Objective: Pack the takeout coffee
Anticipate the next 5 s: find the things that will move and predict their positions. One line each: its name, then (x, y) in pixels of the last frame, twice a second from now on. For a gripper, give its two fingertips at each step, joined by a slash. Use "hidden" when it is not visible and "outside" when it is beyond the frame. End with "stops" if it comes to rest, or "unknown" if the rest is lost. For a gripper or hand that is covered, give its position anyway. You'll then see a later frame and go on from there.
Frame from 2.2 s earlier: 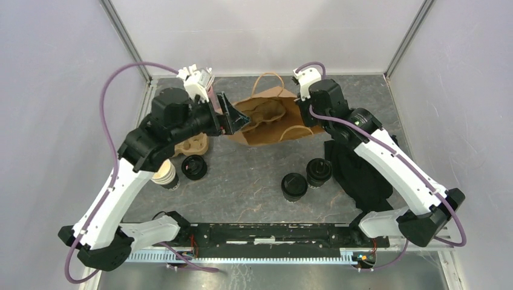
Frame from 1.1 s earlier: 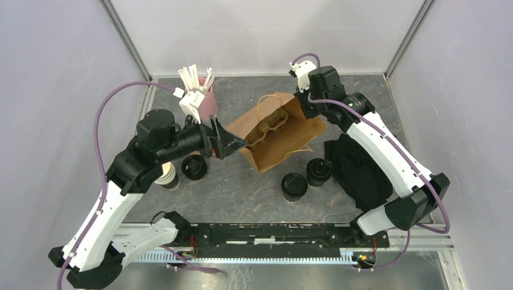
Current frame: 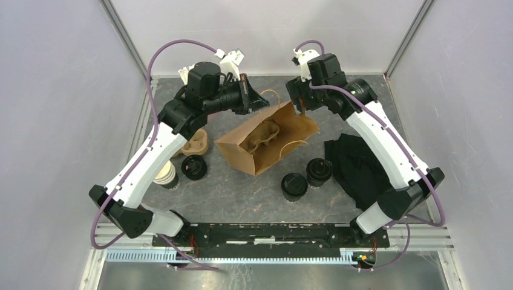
brown paper bag: (266, 138) (266, 140) (267, 138) (267, 134) (268, 130) (261, 131) (264, 119) (249, 122) (262, 130) (258, 136) (246, 135)
brown pulp cup carrier: (260, 136) (262, 138) hidden hidden hidden hidden hidden (248, 131) (253, 133) (250, 136) (244, 142)
black lidded coffee cup: (294, 187) (294, 187) (296, 188) (300, 190) (303, 191) (307, 194) stops
robot's left gripper: (269, 103)/(269, 103) (270, 105)/(270, 105) (272, 99)/(272, 99) (272, 97)/(272, 97) (221, 86)/(221, 86) (214, 102)/(214, 102) (204, 106)/(204, 106) (217, 93)/(217, 93) (235, 110)/(235, 110) (254, 112)/(254, 112) (243, 99)/(243, 99)
robot's right gripper: (296, 105)/(316, 96) (302, 130)/(323, 130) (290, 149)/(303, 154) (285, 130)/(291, 134) (271, 80)/(271, 80) (260, 89)/(260, 89) (259, 99)/(259, 99) (266, 105)/(266, 105) (278, 150)/(278, 150) (284, 171)/(284, 171) (276, 130)/(276, 130)

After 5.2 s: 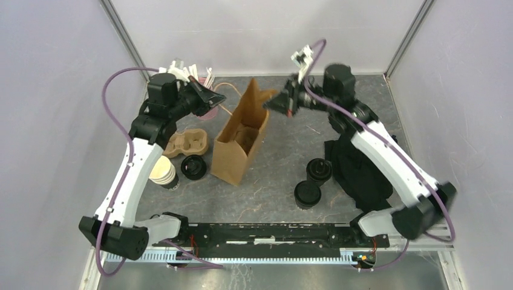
brown paper bag: (242, 135) (251, 132) (259, 128) (267, 131) (259, 126) (259, 126) (259, 126) (268, 119) (277, 122) (283, 125) (281, 128)
brown pulp cup carrier: (242, 144) (250, 141) (258, 138) (261, 140) (255, 135) (255, 135) (255, 135) (259, 127) (271, 131) (273, 131) hidden
robot's left gripper: (225, 97)/(225, 97) (228, 117)/(228, 117) (233, 112)/(233, 112) (234, 99)/(234, 99) (238, 87)/(238, 87) (226, 106)/(246, 97) (241, 103)/(263, 105) (255, 95)/(255, 95) (269, 97)/(269, 97) (281, 88)/(281, 88) (282, 99)/(282, 99)
robot's right gripper: (263, 104)/(263, 104) (253, 58)/(253, 58) (248, 66)/(248, 66) (274, 106)/(274, 106) (278, 138)/(278, 138) (278, 145)/(278, 145) (278, 143)/(278, 143) (284, 144)/(289, 140) (321, 144)/(344, 131) (320, 139)/(345, 130) (326, 128)/(350, 123)

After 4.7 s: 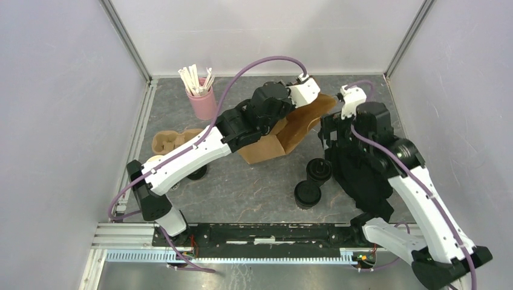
brown paper bag: (285, 126) (279, 130) (277, 132) (267, 136) (261, 138) (261, 142) (261, 143) stops
brown pulp cup carrier: (274, 131) hidden (266, 139) (263, 144) (261, 147) (261, 151) stops
robot's left gripper: (281, 92)/(281, 92) (281, 102)/(281, 102) (269, 103)/(269, 103) (258, 106)/(258, 106) (251, 110)/(251, 110) (251, 114)/(251, 114) (252, 116)/(252, 116) (252, 117)/(252, 117) (253, 117)/(253, 117) (253, 117)/(254, 117) (227, 115)/(252, 117)
robot's right gripper: (320, 133)/(345, 126) (324, 125)/(348, 120) (329, 132)/(354, 125) (321, 153)/(342, 147) (309, 176)/(329, 168) (310, 172)/(329, 165) (311, 171)/(330, 164) (311, 170)/(331, 163) (312, 171)/(332, 165) (313, 173)/(331, 167) (313, 169)/(331, 163)

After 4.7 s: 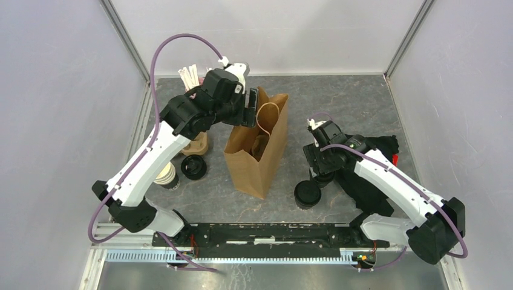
brown paper bag: (257, 143) (257, 143) (258, 143) (259, 139) (261, 133) (263, 128) (263, 127) (265, 125) (271, 125) (276, 124) (275, 121)
brown pulp cup carrier: (259, 151) (259, 151) (259, 151) hidden hidden hidden hidden hidden (269, 131) stops
black lidded coffee cup: (321, 172) (320, 165) (320, 160) (318, 159) (316, 159) (315, 159) (315, 159) (316, 151) (325, 137) (333, 132) (332, 133)
robot's left gripper: (237, 113)/(258, 117) (213, 147)/(237, 139) (224, 167)/(243, 150) (227, 132)/(239, 120) (213, 120)/(232, 103) (229, 138)/(243, 119) (234, 135)/(242, 124) (236, 126)/(237, 125) (238, 111)/(238, 111) (247, 122)/(247, 122) (235, 121)/(242, 120)
robot's right gripper: (313, 172)/(331, 166) (313, 163)/(331, 157) (315, 159)/(333, 153) (313, 161)/(330, 154) (310, 159)/(326, 151) (309, 158)/(325, 150) (309, 160)/(326, 152) (311, 154)/(329, 146) (320, 139)/(339, 131) (334, 140)/(354, 128) (330, 141)/(349, 128)

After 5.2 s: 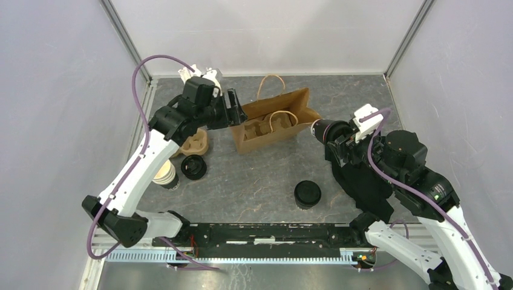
brown paper bag: (274, 120) (273, 118) (269, 110) (262, 112) (260, 112) (260, 111) (266, 115) (272, 120) (271, 132) stops
black lidded coffee cup: (331, 132) (332, 132) (334, 132) (335, 133) (334, 135) (332, 137) (324, 129) (310, 126) (294, 130) (283, 132) (279, 152)
robot's left gripper: (228, 121)/(247, 118) (230, 126)/(247, 122) (237, 119)/(240, 118) (230, 110)/(248, 106) (223, 117)/(238, 110) (230, 113)/(234, 111) (232, 109)/(232, 109) (241, 120)/(241, 120) (237, 125)/(237, 125) (238, 121)/(238, 121) (239, 120)/(239, 120)
robot's right gripper: (329, 141)/(348, 128) (329, 140)/(348, 127) (337, 143)/(356, 129) (336, 144)/(355, 128) (333, 147)/(351, 131) (332, 148)/(349, 131) (329, 138)/(347, 120) (313, 138)/(326, 116) (305, 141)/(316, 117) (291, 141)/(300, 121) (283, 163)/(289, 142)

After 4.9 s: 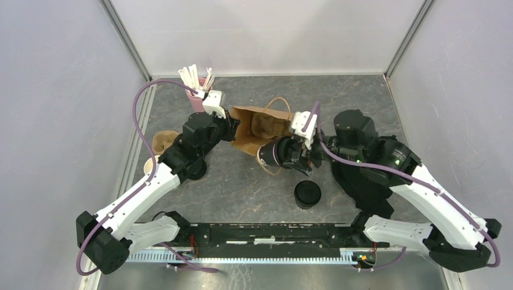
robot's left gripper: (239, 120)/(239, 120) (239, 122)/(239, 122) (240, 124)/(240, 124) (239, 128)/(239, 128) (236, 133)/(236, 133) (238, 136)/(238, 136) (237, 141)/(237, 141) (239, 144)/(239, 144) stops
robot's right gripper: (284, 161)/(291, 139) (284, 157)/(290, 135) (285, 145)/(291, 123) (280, 142)/(282, 121) (276, 144)/(275, 123) (279, 142)/(278, 122) (280, 146)/(280, 128) (283, 140)/(284, 122) (281, 140)/(279, 122) (285, 135)/(284, 118) (282, 134)/(281, 116)

